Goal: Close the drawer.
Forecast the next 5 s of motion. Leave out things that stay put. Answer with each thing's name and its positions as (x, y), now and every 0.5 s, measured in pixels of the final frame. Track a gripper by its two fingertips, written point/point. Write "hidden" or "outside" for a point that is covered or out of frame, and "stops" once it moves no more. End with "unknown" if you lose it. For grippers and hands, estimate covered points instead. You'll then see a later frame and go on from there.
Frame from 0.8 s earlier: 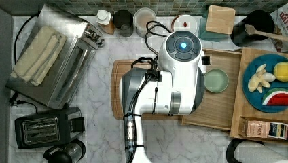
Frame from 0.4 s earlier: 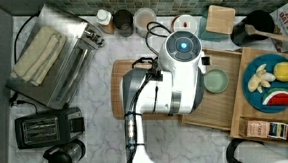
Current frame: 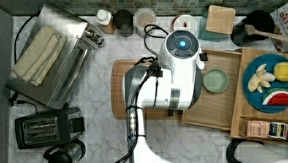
wooden drawer with black handle: (212, 88) (212, 88) (212, 88) (212, 88) (212, 88) (212, 88) (214, 88) (220, 89) (235, 91) (248, 92) (252, 93)
small green bowl: (216, 81) (216, 81) (216, 81) (216, 81) (216, 81) (216, 81) (218, 81) (224, 82) hidden hidden hidden
gripper: (168, 76)/(165, 73) (165, 68)/(162, 66) (160, 72)/(156, 70) (160, 71)/(157, 70) (164, 76)/(161, 75) (166, 73)/(163, 73) (174, 74)/(171, 74) (182, 76)/(178, 76) (193, 77)/(190, 77) (212, 80)/(208, 80) (221, 81)/(217, 81)

